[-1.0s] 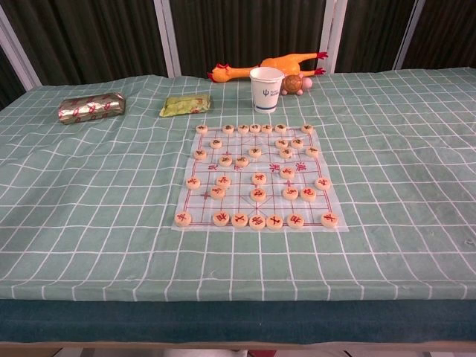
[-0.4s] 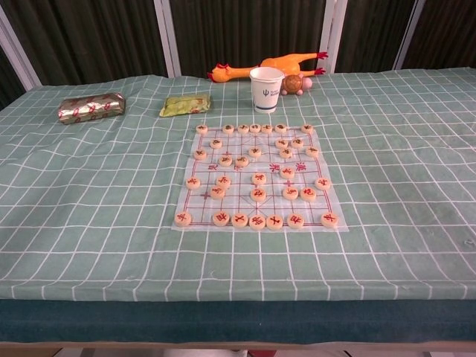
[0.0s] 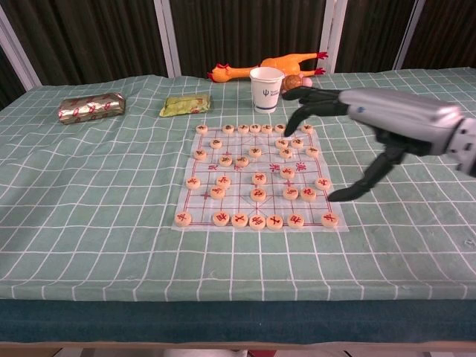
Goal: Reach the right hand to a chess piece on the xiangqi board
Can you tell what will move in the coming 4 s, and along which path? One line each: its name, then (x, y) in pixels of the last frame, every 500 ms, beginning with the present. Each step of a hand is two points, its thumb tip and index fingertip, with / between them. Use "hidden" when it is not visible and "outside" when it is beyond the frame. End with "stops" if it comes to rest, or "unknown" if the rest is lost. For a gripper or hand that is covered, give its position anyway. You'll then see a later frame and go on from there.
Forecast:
round xiangqi piece with red chariot character: (183, 219) (183, 219) (183, 219) (183, 219) (184, 219) (185, 213) (202, 216) stops
five-fingered robot hand: (329, 198)/(286, 135) (213, 206)/(191, 173) (186, 227)/(170, 204) (187, 225)/(175, 209) (187, 225)/(178, 212) (189, 220)/(180, 207) (206, 223)/(196, 210) (207, 226)/(192, 209) (288, 188)/(243, 109)

